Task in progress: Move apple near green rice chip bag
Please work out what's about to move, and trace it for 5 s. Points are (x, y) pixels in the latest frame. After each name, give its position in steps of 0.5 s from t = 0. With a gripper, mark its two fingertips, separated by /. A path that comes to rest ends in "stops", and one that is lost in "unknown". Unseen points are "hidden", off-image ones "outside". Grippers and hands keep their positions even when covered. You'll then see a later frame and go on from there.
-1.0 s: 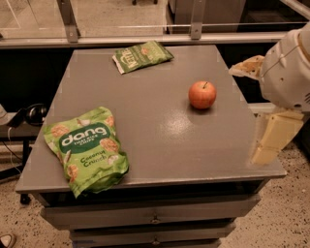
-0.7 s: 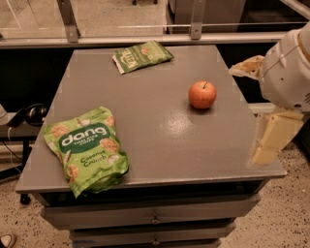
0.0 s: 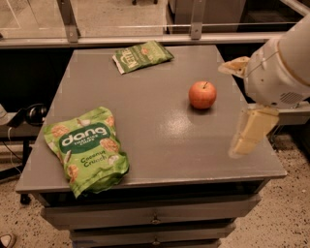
red apple: (202, 95) (202, 95) (202, 95) (202, 95) (202, 95) (202, 95) (205, 91) (202, 89) (189, 83) (179, 89) (154, 102)
robot gripper: (232, 155)/(219, 69) (218, 138)/(216, 62) (203, 121)/(213, 55) (192, 109)/(213, 53) (190, 108)/(217, 60) (190, 107)/(216, 71) (193, 101)/(209, 81) (191, 98)/(206, 79) (179, 94)/(194, 73) (170, 101)/(184, 77) (146, 117)/(156, 89)

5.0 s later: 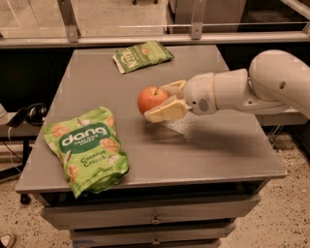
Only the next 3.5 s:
red apple: (154, 102) (131, 118) (122, 125) (120, 127) (127, 125) (136, 124) (140, 124) (140, 124)
green Dang rice chip bag: (88, 151) (88, 151) (83, 153) (77, 156) stops
robot gripper: (146, 117)/(156, 89) (126, 134)/(133, 102) (119, 143)/(121, 108) (117, 147)/(116, 106) (120, 151)/(117, 96) (130, 158)/(123, 90) (139, 155)/(133, 84) (145, 151)/(141, 80)

